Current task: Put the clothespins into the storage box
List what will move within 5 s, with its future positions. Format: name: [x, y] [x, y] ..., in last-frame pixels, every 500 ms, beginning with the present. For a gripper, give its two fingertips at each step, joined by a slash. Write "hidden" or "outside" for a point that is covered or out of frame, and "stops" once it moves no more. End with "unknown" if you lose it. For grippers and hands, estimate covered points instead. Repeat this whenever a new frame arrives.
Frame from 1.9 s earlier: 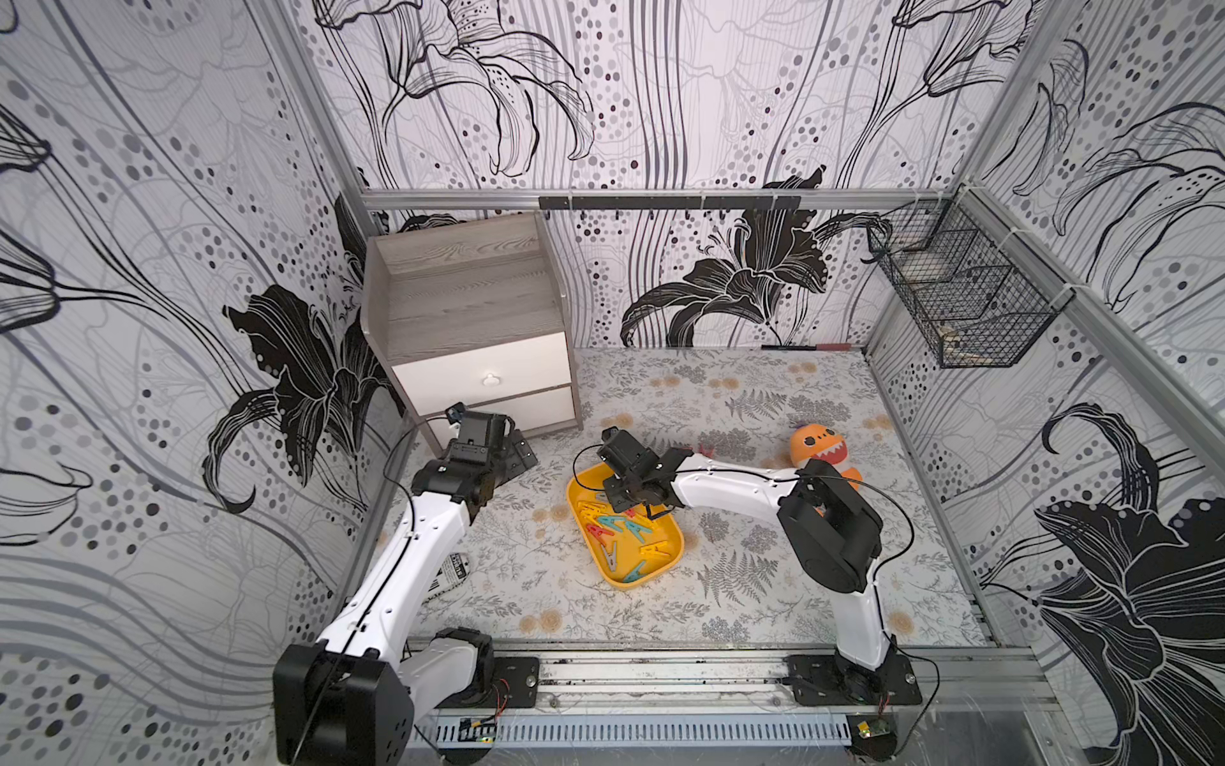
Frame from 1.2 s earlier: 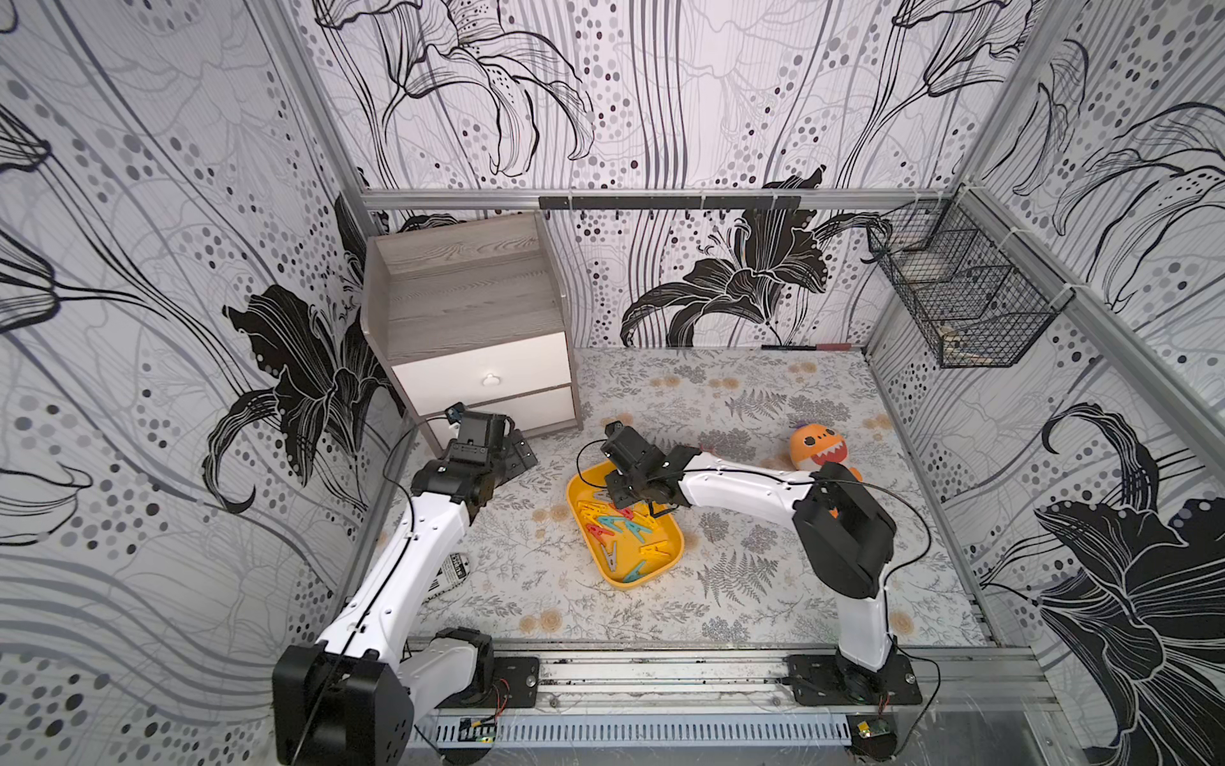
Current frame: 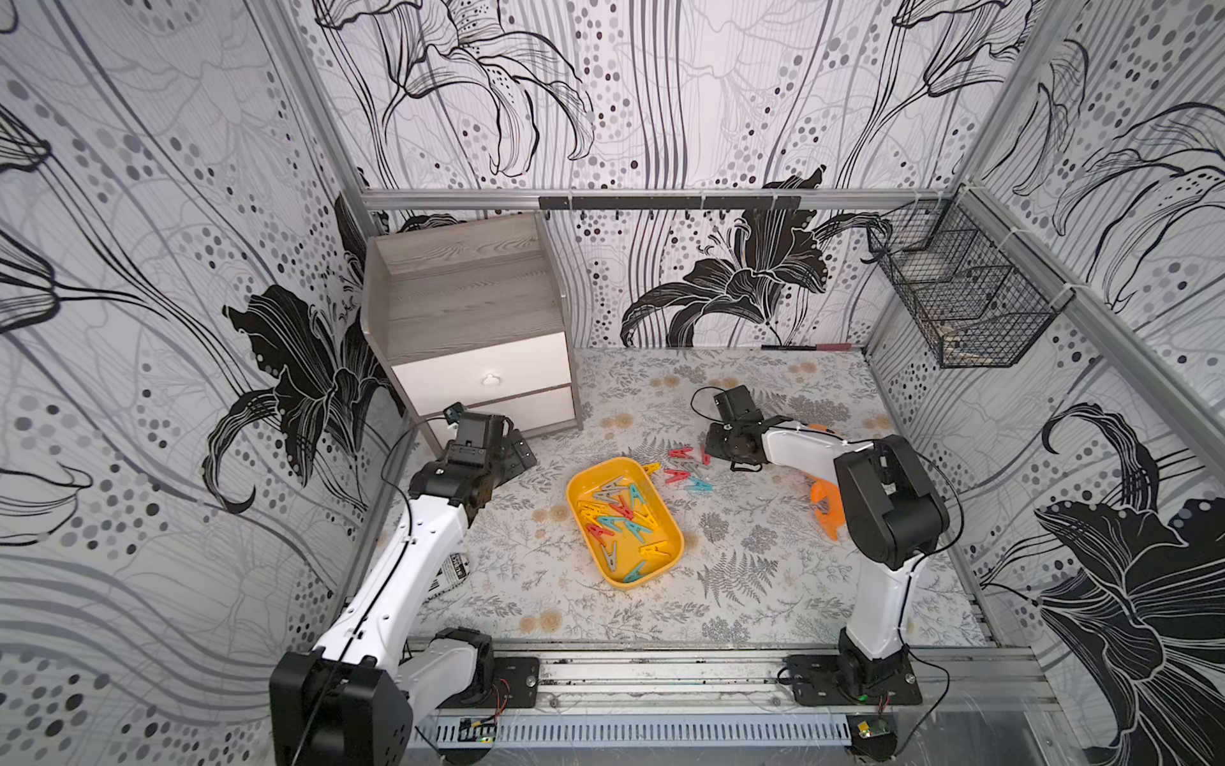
red clothespin: [704, 458] [706, 460] [676, 476] [645, 493] [614, 509] stops
robot's left gripper: [476, 472]/[520, 448] [476, 472]/[520, 448] [476, 469]/[520, 445] [490, 469]/[537, 450] [490, 471]/[536, 451] [490, 471]/[536, 451] [490, 471]/[536, 452] [490, 471]/[536, 452] [488, 468]/[535, 448] [491, 468]/[537, 449] [500, 470]/[547, 452]
robot's right gripper: [715, 445]/[724, 447] [710, 447]/[717, 449] [714, 442]/[716, 443] [620, 470]/[621, 470] [608, 493]/[610, 492] [594, 488]/[602, 485] [675, 446]/[691, 445] [690, 479]/[704, 476] [696, 483]/[701, 482] [694, 470]/[696, 469] [623, 493]/[625, 492]

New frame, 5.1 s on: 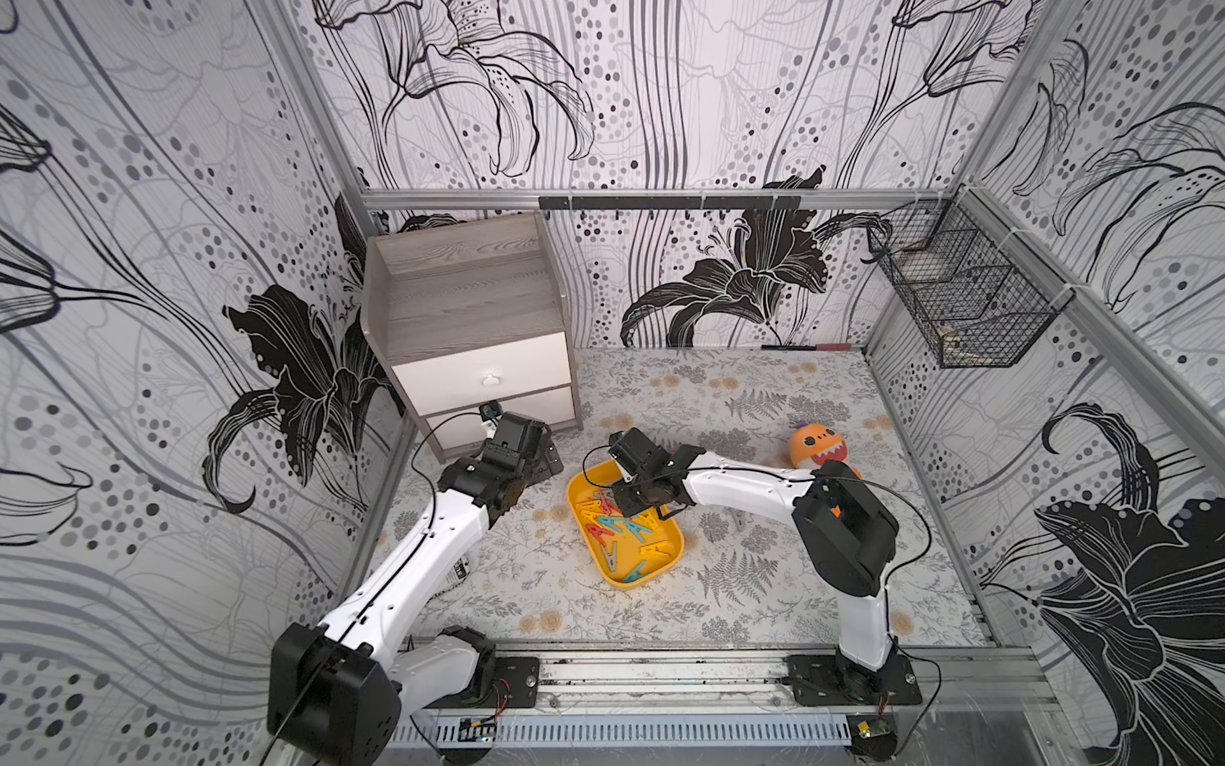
robot's right gripper: [625, 498]/[626, 497] [615, 489]/[624, 486] [702, 473]/[716, 472] [738, 497]/[750, 498] [738, 506]/[745, 507] [714, 473]/[716, 473] [618, 503]/[620, 502] [614, 517]/[621, 514] [646, 518]/[653, 515] [629, 496]/[640, 491] [621, 483]/[636, 478]

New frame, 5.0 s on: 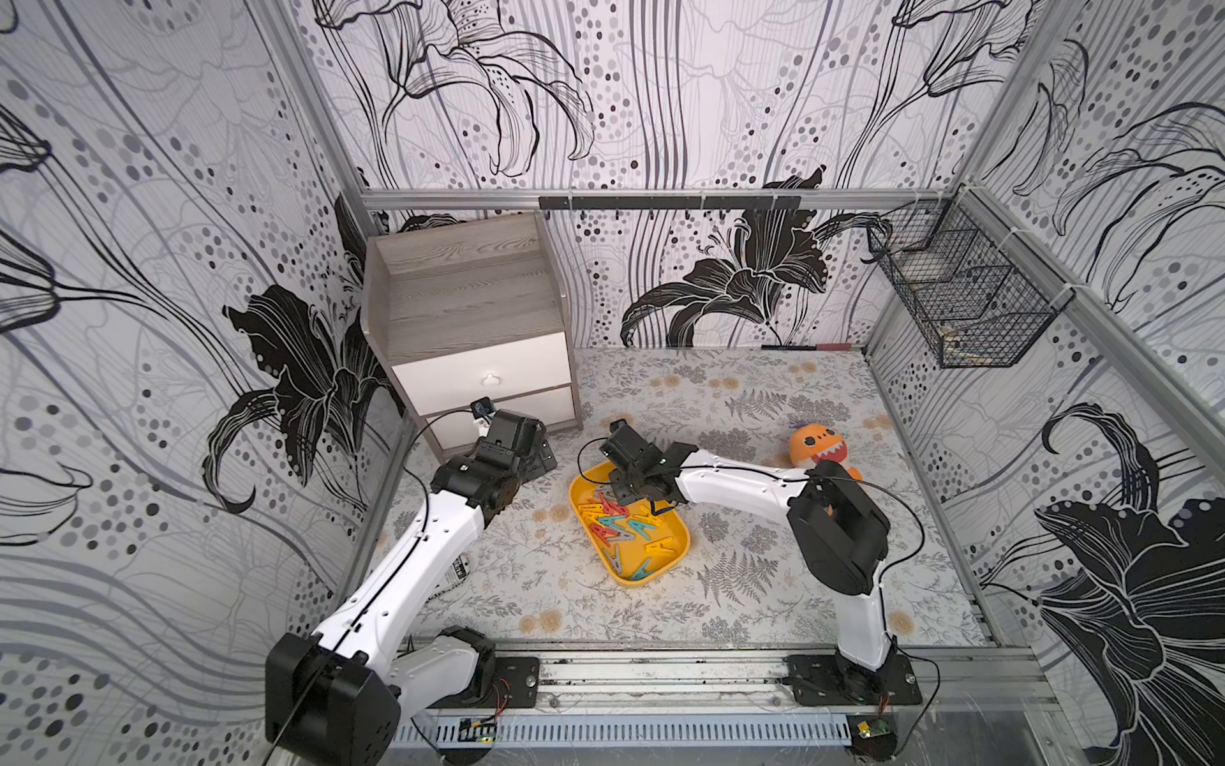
robot's right gripper: [621, 483]/[636, 478] [681, 466]/[697, 463] [686, 465]/[698, 463] [681, 463]/[686, 462] [691, 449]/[694, 448] [643, 491]/[646, 490] [649, 502]/[651, 502] [639, 492]/[647, 491] [672, 440]/[685, 440] [679, 449]/[694, 445] [682, 455]/[696, 448]

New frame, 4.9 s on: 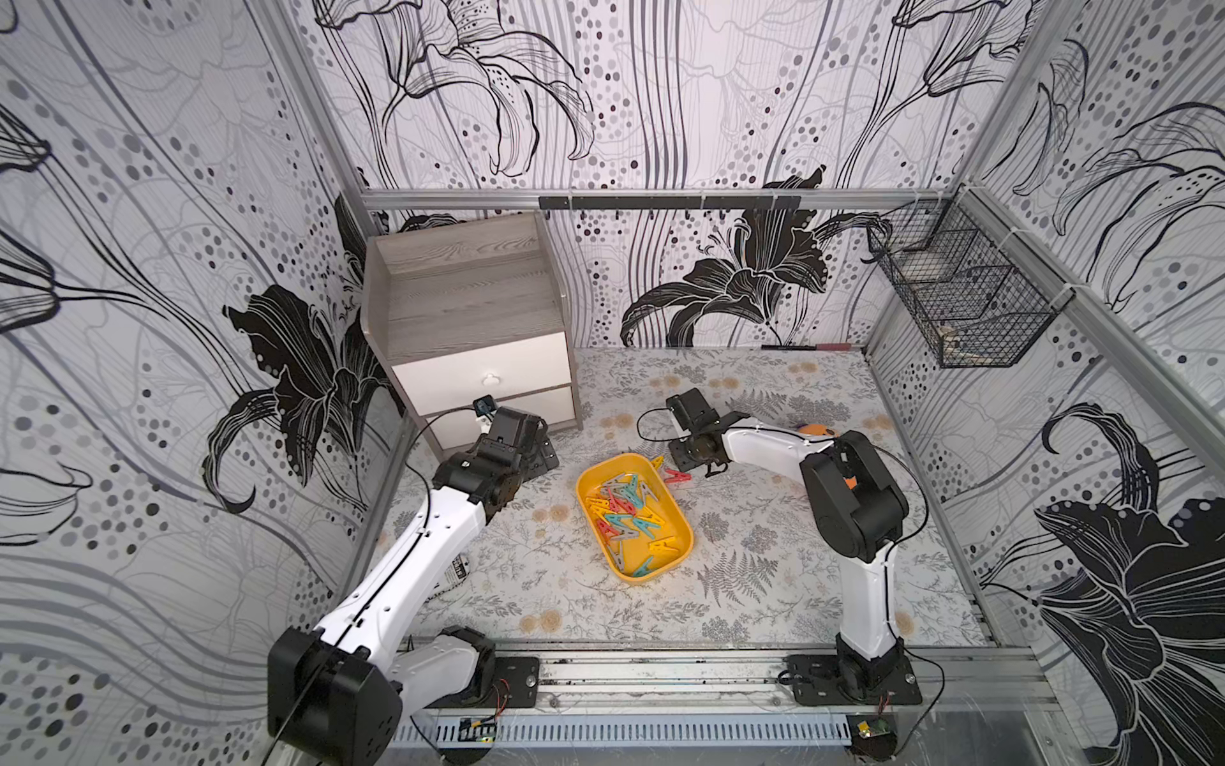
yellow storage box: [634, 517] [634, 517] [634, 517] [634, 517] [634, 517] [634, 517] [629, 519] [602, 528] [582, 534] stops
red clothespin: [618, 506] [618, 506] [618, 506] [618, 506] [618, 506] [618, 506] [615, 507] [593, 514] [576, 519] stops
teal clothespin: [632, 496] [632, 496] [632, 496] hidden hidden [632, 496] [629, 498] [606, 506] [590, 511] stops
red clothespin: hidden hidden hidden hidden hidden [639, 507] [636, 507] [614, 516] [597, 523] stops
robot's left gripper: [494, 466]/[541, 447] [494, 466]/[541, 448] [526, 475]/[574, 464] [538, 512]/[585, 503] [534, 508]/[581, 497] [520, 499]/[568, 486] [524, 497]/[572, 485] [525, 505]/[570, 495] [521, 518]/[549, 511] [533, 514]/[543, 512] [537, 512]/[540, 511]
robot's right gripper: [680, 456]/[695, 449] [685, 458]/[693, 454] [694, 466]/[697, 465] [647, 479]/[650, 478] [639, 512]/[644, 509] [652, 482]/[664, 478] [675, 499]/[682, 496] [626, 521]/[633, 518] [664, 477]/[675, 474] [654, 475]/[665, 473] [648, 478]/[660, 476]

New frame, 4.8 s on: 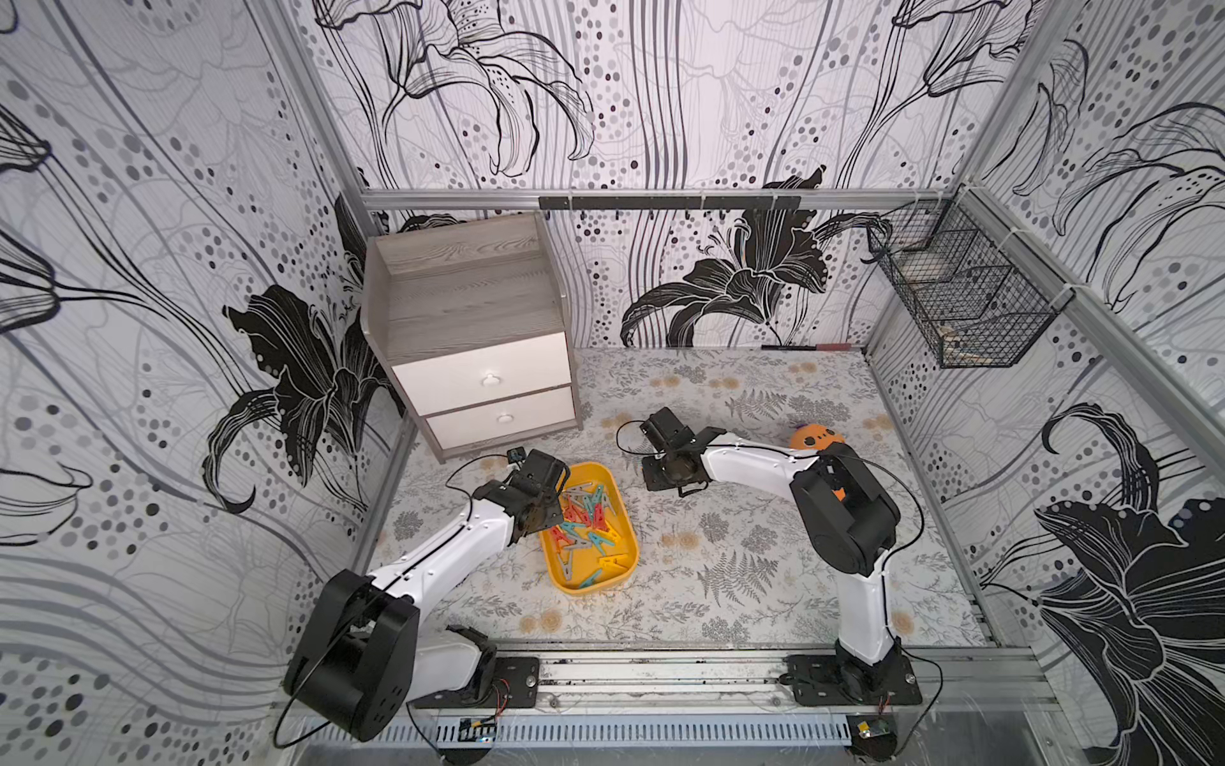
robot's left gripper: [536, 513]/[539, 512] [537, 512]/[540, 511] [538, 512]/[542, 511] [528, 512]/[550, 505] [505, 500]/[527, 488] stops
robot's right gripper: [651, 479]/[661, 477] [647, 476]/[660, 474] [657, 469]/[661, 469] [643, 467]/[645, 466] [589, 494]/[591, 493] [579, 502]/[588, 498] [669, 480]/[684, 476] [663, 490]/[674, 478] [663, 491]/[671, 477] [670, 486]/[674, 479] [669, 482]/[671, 480]

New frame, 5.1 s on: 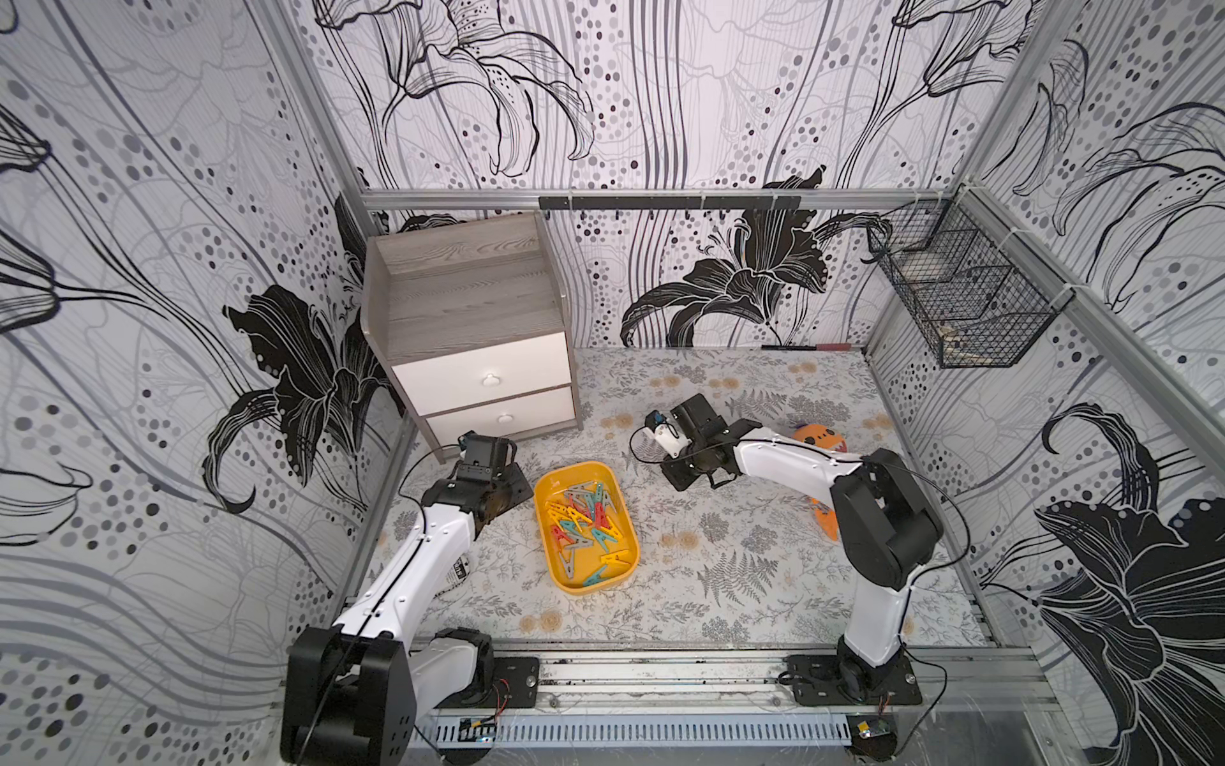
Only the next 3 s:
robot's left gripper: [498, 495]/[522, 482] [498, 499]/[522, 484] [495, 497]/[519, 482] [483, 465]/[523, 440] [475, 475]/[518, 458] [481, 452]/[526, 445] [478, 448]/[524, 443]
robot's right gripper: [665, 473]/[666, 472] [591, 500]/[593, 499] [586, 529]/[596, 523] [690, 434]/[734, 424] [805, 450]/[854, 457] [797, 455]/[844, 458] [795, 450]/[842, 452]

